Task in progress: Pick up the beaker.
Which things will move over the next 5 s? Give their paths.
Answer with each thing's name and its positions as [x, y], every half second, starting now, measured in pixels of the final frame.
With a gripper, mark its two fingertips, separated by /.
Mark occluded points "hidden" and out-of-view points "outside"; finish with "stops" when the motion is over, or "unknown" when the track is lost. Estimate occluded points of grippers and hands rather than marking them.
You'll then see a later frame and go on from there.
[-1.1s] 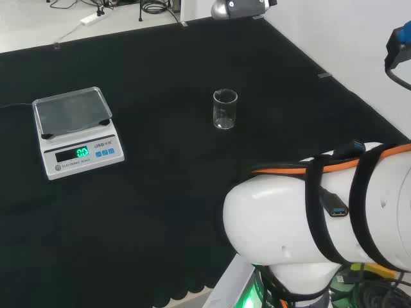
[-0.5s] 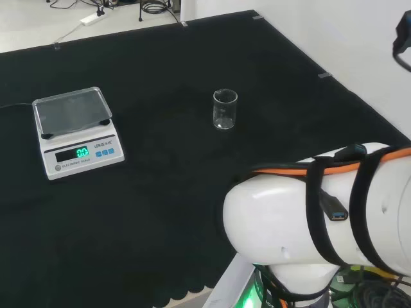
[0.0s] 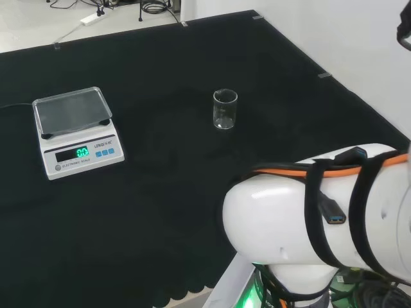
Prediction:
robot gripper: outside outside [216, 17]/[222, 14] [209, 45]/[216, 41] [212, 65]/[219, 61] [217, 77]/[224, 72] [217, 89]/[224, 85] [207, 101]/[214, 97] [200, 105]/[208, 100] [204, 108]/[211, 103] [210, 113]/[218, 108]

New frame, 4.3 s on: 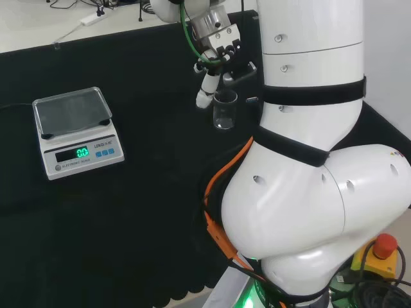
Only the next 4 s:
clear glass beaker: [225, 110] [225, 110] [225, 110] [225, 110] [224, 110] [223, 110] [210, 99] [196, 87] [182, 75]
robot gripper: [201, 106]/[209, 101] [208, 111]/[215, 106] [214, 117]/[222, 111] [219, 122]/[226, 115] [219, 123]/[227, 117] [218, 123]/[227, 117] [203, 111]/[212, 105] [189, 99]/[198, 93] [175, 87]/[184, 81]

